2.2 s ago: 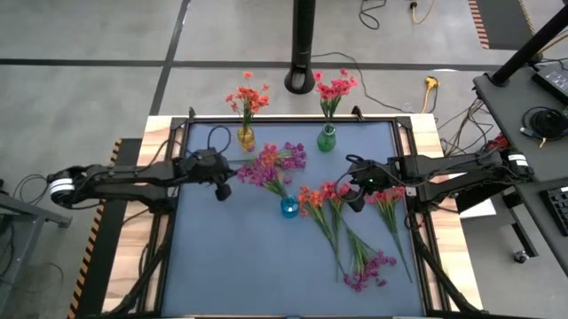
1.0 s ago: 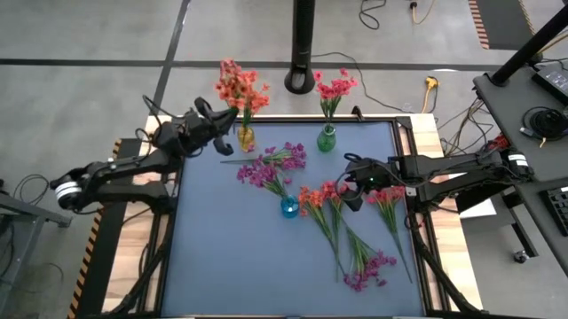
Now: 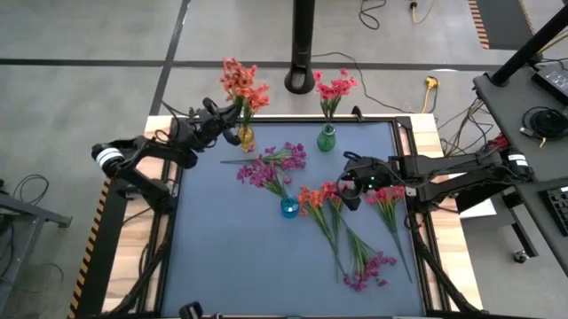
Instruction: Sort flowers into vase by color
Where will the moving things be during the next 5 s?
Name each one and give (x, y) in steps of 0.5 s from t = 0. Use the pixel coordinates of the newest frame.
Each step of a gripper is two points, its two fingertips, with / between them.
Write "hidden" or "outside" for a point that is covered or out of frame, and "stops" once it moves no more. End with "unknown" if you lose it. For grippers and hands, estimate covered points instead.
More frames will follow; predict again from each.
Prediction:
orange flower bunch: (240, 95) (244, 96) (248, 96) (248, 97) (246, 100) (241, 106) (231, 119) stops
robot's left gripper: (242, 105)/(242, 105) (243, 103)/(243, 103) (248, 103)/(248, 103) (248, 106)/(248, 106) (247, 106)/(248, 108) (245, 107)/(249, 113) (240, 112)/(247, 122) (234, 117)/(243, 127) (231, 133)/(238, 144) (245, 156)/(248, 167) (251, 177)/(253, 189)
robot's right gripper: (333, 193)/(340, 180) (333, 193)/(339, 180) (332, 193)/(339, 180) (332, 193)/(339, 180) (333, 193)/(339, 180) (333, 193)/(339, 179) (333, 193)/(339, 179) (333, 193)/(339, 179) (333, 193)/(339, 180) (342, 204)/(352, 193) (358, 231)/(368, 221)

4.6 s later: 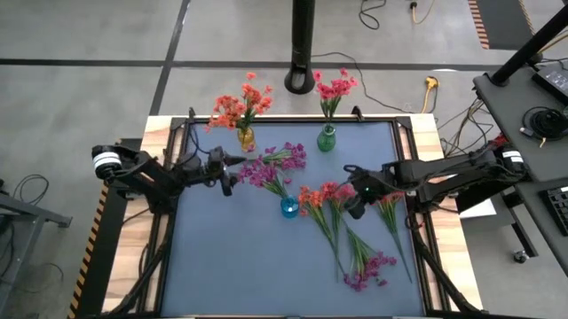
robot's left gripper: (247, 161)/(250, 173) (250, 176)/(254, 188) (256, 200)/(258, 213) (255, 195)/(260, 209) (252, 198)/(256, 212) (245, 217)/(248, 231) (250, 226)/(251, 240) (264, 235)/(265, 251) (295, 233)/(295, 250) (313, 225)/(312, 242) (317, 220)/(316, 236)
robot's right gripper: (345, 210)/(355, 200) (359, 234)/(369, 225) (358, 238)/(367, 227) (352, 235)/(358, 221) (350, 236)/(359, 224) (350, 235)/(357, 225) (353, 233)/(356, 228) (357, 230)/(357, 230) (352, 236)/(352, 235) (350, 240)/(350, 240) (351, 245)/(351, 245)

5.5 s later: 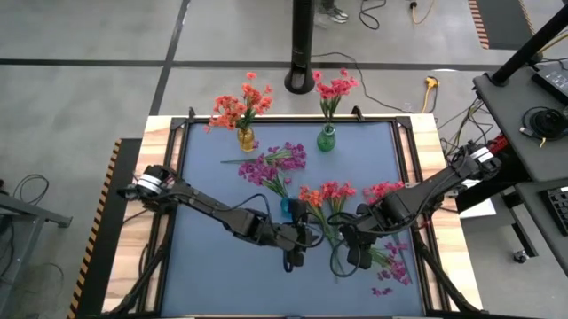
purple flower bunch: (373, 255) (373, 251) (374, 248) (375, 247) (368, 259) (345, 255) (341, 242) (354, 231) (356, 229) (357, 232) (360, 223)
robot's left gripper: (320, 224)/(319, 235) (318, 228)/(317, 230) (317, 230)/(317, 230) (316, 239)/(316, 239) (306, 252)/(306, 252) (277, 244)/(277, 244) (278, 236)/(278, 236) (296, 233)/(296, 233) (298, 231)/(298, 231) (299, 230)/(299, 231) (292, 220)/(296, 232)
robot's right gripper: (352, 247)/(352, 246) (352, 246)/(352, 246) (354, 247)/(354, 243) (350, 230)/(351, 217) (365, 207)/(365, 191) (349, 217)/(349, 201) (331, 232)/(330, 215) (320, 239)/(318, 220) (319, 236)/(317, 222) (318, 229)/(318, 228) (320, 226)/(320, 225)

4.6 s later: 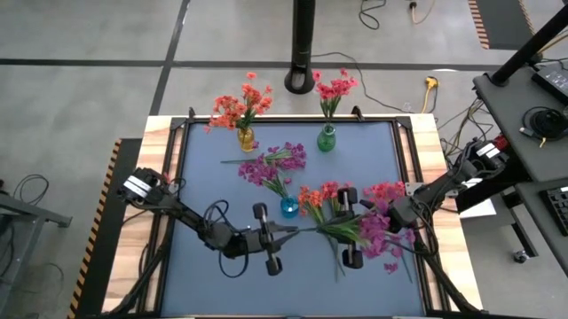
purple flower bunch: (358, 232) (361, 220) (365, 205) (366, 197) (359, 193) (348, 185) (340, 180) (330, 184) (320, 187) (314, 189) (314, 191)
robot's left gripper: (298, 228)/(299, 231) (289, 217)/(295, 231) (287, 230)/(293, 248) (276, 243)/(276, 260) (256, 216)/(258, 232) (251, 207)/(253, 223) (250, 189)/(254, 204) stops
robot's right gripper: (318, 229)/(318, 228) (322, 223)/(322, 222) (334, 201)/(334, 200) (340, 200)/(340, 199) (333, 197)/(333, 196) (324, 181)/(324, 180) (316, 180)/(317, 180) (306, 184)/(306, 183) (298, 189)/(298, 188) stops

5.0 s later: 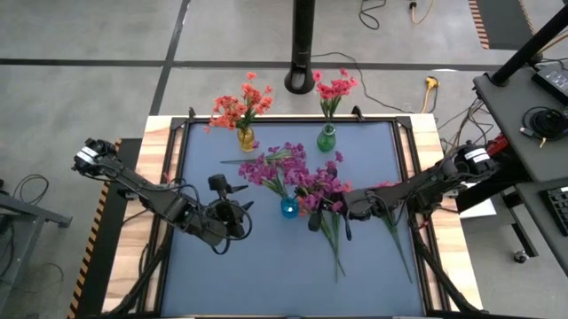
purple flower bunch: (314, 191) (312, 194) (309, 196) (307, 198) stops
pink flower bunch: (390, 222) (390, 222) (390, 222) (390, 222) (390, 222) (390, 222) (390, 222) (390, 222) (390, 222) (384, 222) (378, 212)
robot's left gripper: (248, 186)/(253, 200) (248, 186)/(253, 200) (248, 186)/(253, 200) (248, 186)/(253, 200) (248, 186)/(253, 200) (247, 187)/(253, 202) (242, 209)/(246, 224) stops
robot's right gripper: (295, 190)/(295, 189) (294, 193)/(296, 186) (294, 198)/(299, 186) (298, 202)/(305, 186) (315, 205)/(322, 187) (339, 210)/(348, 197) (359, 227)/(371, 217) (385, 223)/(398, 214) (384, 226)/(396, 216) (379, 227)/(388, 220) (382, 225)/(385, 223)

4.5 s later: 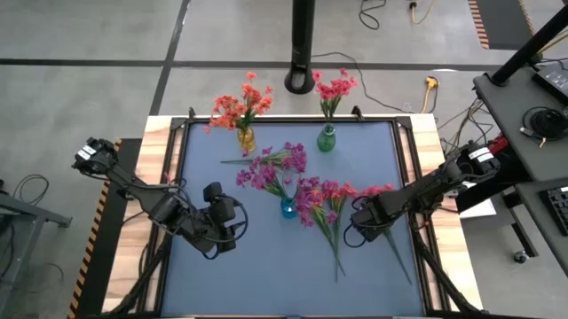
pink flower bunch: (384, 222) (378, 212) (371, 201) (363, 166) (354, 125) (349, 108) (347, 103) (346, 98) (343, 97) (340, 101) (336, 103)
robot's right gripper: (379, 227)/(388, 220) (382, 225)/(385, 223) (377, 215)/(379, 214) (360, 171)/(362, 170) (343, 129)/(345, 128) (341, 114)/(342, 112) (345, 97)/(347, 96) (339, 100)/(340, 99) (336, 104)/(338, 103) (335, 109)/(339, 106) (334, 121)/(345, 112)

